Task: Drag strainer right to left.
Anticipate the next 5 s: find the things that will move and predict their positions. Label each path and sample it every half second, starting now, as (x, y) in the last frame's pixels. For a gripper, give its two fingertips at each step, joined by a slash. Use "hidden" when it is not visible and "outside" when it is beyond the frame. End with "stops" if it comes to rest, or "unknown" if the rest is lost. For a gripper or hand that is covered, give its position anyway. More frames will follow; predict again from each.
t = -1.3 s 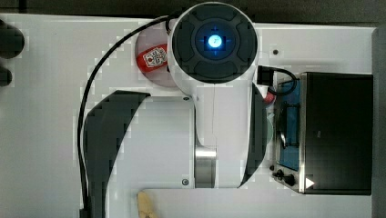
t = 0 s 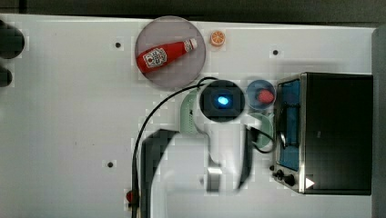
green oval strainer: (206, 123) (206, 123) (201, 125) (193, 129) (181, 129) (168, 130) (154, 130) (129, 127) (106, 124) (92, 123) (78, 122)
gripper: (217, 148)/(204, 119) (199, 151)/(193, 124) (196, 141)/(192, 115) (187, 150)/(185, 126) (172, 147)/(171, 123) (153, 148)/(152, 124) (137, 148)/(138, 123) (109, 142)/(110, 117) (93, 143)/(94, 118) (76, 145)/(78, 122) (63, 139)/(63, 114)

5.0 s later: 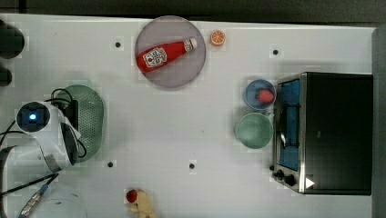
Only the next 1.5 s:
gripper: (62, 139)/(63, 115) (82, 153)/(77, 127) (151, 101)/(130, 68) (280, 145)/(260, 107)

